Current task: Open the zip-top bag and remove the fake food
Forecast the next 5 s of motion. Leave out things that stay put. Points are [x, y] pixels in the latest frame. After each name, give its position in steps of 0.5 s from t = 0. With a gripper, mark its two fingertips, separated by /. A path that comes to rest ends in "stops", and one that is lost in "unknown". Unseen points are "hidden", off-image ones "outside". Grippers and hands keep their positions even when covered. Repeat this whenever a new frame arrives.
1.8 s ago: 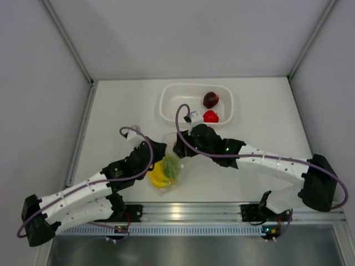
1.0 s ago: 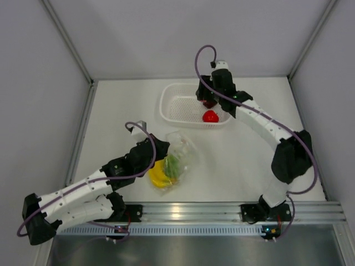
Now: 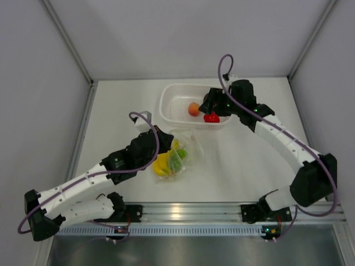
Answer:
clear zip-top bag: [178, 155] [174, 155] [172, 158] [171, 163] [170, 165] [170, 164] [170, 160] [171, 158] [171, 157] [171, 155] [166, 154]
green grape bunch: [177, 159] [176, 159] [175, 161] [173, 163] [173, 163] [174, 159] [179, 152] [186, 143] [201, 114] [205, 94] [188, 99]
yellow banana bunch: [164, 162] [164, 162] [163, 165] [162, 169] [161, 169] [161, 169] [160, 168] [160, 168] [160, 168] [158, 166] [156, 162]
robot's left gripper: [172, 136]/[172, 136] [172, 136]/[172, 136] [173, 139]/[173, 139] [171, 143]/[171, 143] [170, 145]/[170, 145] [169, 146]/[169, 146] [167, 145]/[167, 145] [167, 145]/[167, 145] [167, 146]/[167, 146] [163, 144]/[163, 144] [159, 140]/[159, 140]
robot's right gripper: [199, 109]/[212, 110] [185, 144]/[193, 142] [173, 151]/[182, 150] [171, 156]/[182, 156] [169, 158]/[175, 157] [173, 155]/[175, 155] [178, 149]/[180, 149] [187, 141]/[189, 141] [204, 113]/[206, 112] [203, 88]/[206, 88] [186, 94]/[190, 94]

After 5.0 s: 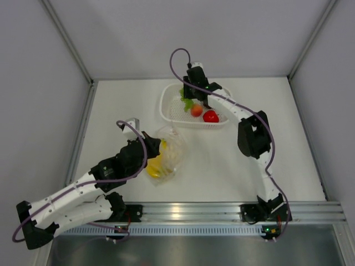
clear zip-top bag: [166, 154] [166, 153] [169, 152] [168, 153] [166, 156] [164, 159] [161, 164] [161, 165] [166, 165] [177, 162] [186, 159]
yellow banana bunch: [156, 162] [156, 161] [157, 159] [158, 159] [158, 159] [157, 161] [155, 164] [157, 164] [163, 162] [174, 158] [185, 154]
robot's left gripper: [159, 140]/[159, 140] [158, 137]/[158, 137] [160, 136]/[160, 136] [164, 137]/[164, 137] [165, 137]/[165, 137] [162, 139]/[162, 139] [158, 144]/[158, 144] [156, 146]/[156, 146] [164, 145]/[164, 145] [178, 146]/[178, 146] [181, 151]/[181, 151]
robot's right gripper: [185, 95]/[191, 94] [182, 95]/[200, 94] [183, 109]/[194, 107] [179, 138]/[185, 137] [163, 151]/[170, 151] [156, 166]/[164, 164] [154, 179]/[163, 176] [154, 178]/[159, 176] [163, 175]/[168, 173] [175, 169]/[180, 167] [186, 159]/[190, 157]

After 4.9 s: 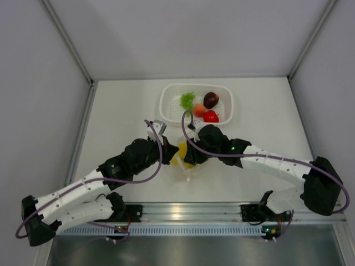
clear zip-top bag: [185, 159] [191, 158] [185, 149] [176, 147] [157, 144] [147, 145] [145, 143] [146, 144] [143, 143] [132, 136] [120, 130]
yellow banana bunch: [184, 155] [189, 151] [186, 161] [180, 172] [189, 142] [186, 104] [180, 99] [179, 105] [180, 108] stops
robot's left gripper: [178, 148]/[178, 148] [186, 156]/[186, 156] [178, 147]/[178, 147] [168, 145]/[168, 145] [145, 137]/[145, 137] [134, 137]/[134, 137] [130, 135]/[130, 135] [131, 136]/[131, 136] [132, 135]/[132, 135] [123, 119]/[123, 119] [121, 116]/[121, 116]
robot's right gripper: [185, 159]/[189, 157] [184, 153]/[188, 151] [190, 163]/[193, 161] [188, 171]/[190, 167] [199, 143]/[200, 140] [192, 96]/[194, 95] [181, 95]/[184, 92] [188, 103]/[189, 99] [198, 104]/[206, 92] [211, 102]/[225, 96] [225, 120]/[241, 116]

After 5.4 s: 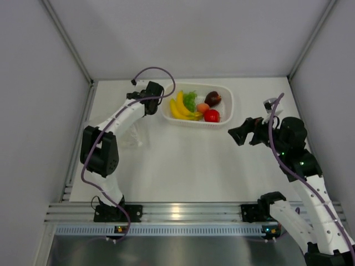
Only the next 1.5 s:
robot's left gripper: [124, 114]/[130, 114] [107, 117]/[128, 109] [91, 143]/[114, 137] [92, 146]/[115, 142]
robot's right gripper: [230, 130]/[247, 125] [243, 125]/[264, 122] [258, 135]/[282, 133] [266, 140]/[292, 140]

